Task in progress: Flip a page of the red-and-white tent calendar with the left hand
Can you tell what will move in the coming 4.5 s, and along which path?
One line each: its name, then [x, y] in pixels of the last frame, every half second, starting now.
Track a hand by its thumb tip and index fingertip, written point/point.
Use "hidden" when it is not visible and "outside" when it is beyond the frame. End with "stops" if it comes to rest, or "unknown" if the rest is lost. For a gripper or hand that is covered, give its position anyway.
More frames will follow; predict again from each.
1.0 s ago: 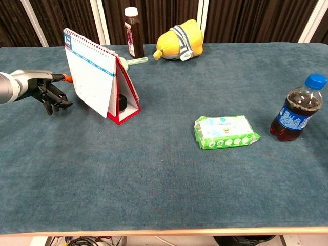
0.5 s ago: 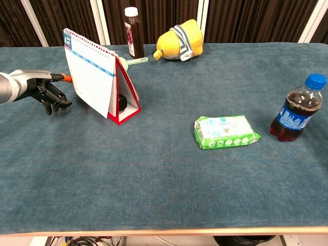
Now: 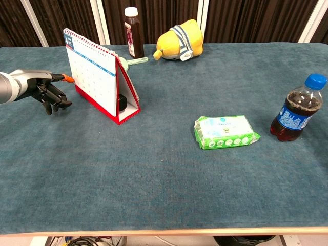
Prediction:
left robot hand: [74, 80]/[72, 103] [74, 80]/[72, 102] [76, 79]/[74, 102] [77, 79]/[76, 103] [79, 79]/[78, 103] [82, 80]/[80, 106] [83, 73]/[76, 103] [86, 48]/[71, 87] [93, 14]/[75, 64] [77, 6]/[54, 66]

